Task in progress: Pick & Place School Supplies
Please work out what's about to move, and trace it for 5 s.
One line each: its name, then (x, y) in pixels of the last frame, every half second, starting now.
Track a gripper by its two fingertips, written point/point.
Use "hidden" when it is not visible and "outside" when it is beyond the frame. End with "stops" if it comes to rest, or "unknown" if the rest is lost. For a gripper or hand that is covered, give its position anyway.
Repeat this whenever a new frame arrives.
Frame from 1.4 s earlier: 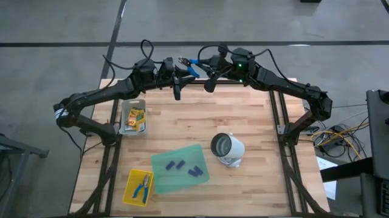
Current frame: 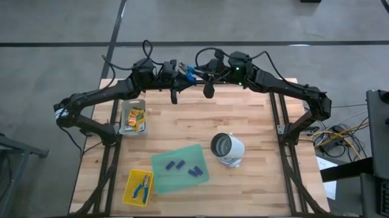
blue-handled pliers: (189, 72) (187, 73) (185, 73) (178, 81) (167, 100) (160, 111) stops
robot's left gripper: (194, 77)/(195, 80) (194, 78)/(194, 80) (194, 78)/(194, 81) (180, 84)/(181, 86) (166, 109)/(167, 111) (162, 118)/(163, 119) stops
robot's right gripper: (194, 72)/(195, 69) (194, 73)/(196, 66) (193, 75)/(197, 64) (193, 74)/(198, 62) (200, 63)/(207, 54) (215, 71)/(221, 60) (235, 100)/(237, 88) (246, 111)/(247, 101) (251, 112)/(253, 103) (248, 116)/(250, 108) (246, 117)/(248, 109)

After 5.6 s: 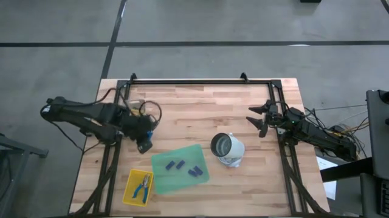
blue-handled pliers: (150, 131) (131, 152) (131, 167) (134, 172) (137, 178) (140, 181) (142, 184) (144, 186) (144, 188) stops
robot's left gripper: (149, 139)/(150, 141) (136, 162)/(138, 164) (134, 175)/(136, 176) (138, 189)/(140, 190) (141, 186)/(143, 187) (143, 190)/(145, 191) (145, 193)/(147, 194) (142, 194)/(144, 195) (143, 196)/(146, 198) (143, 197)/(148, 200) (152, 186)/(155, 191)

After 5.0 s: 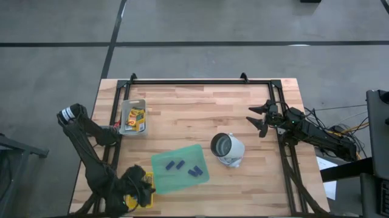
robot's left gripper: (152, 186)/(155, 191) (170, 154)/(171, 162) (195, 143)/(192, 152) (199, 105)/(198, 113) (185, 90)/(186, 98) (175, 95)/(175, 102) (159, 104)/(158, 111) (149, 107)/(149, 113) (149, 113)/(149, 118) (154, 119)/(154, 124) (154, 120)/(154, 125)

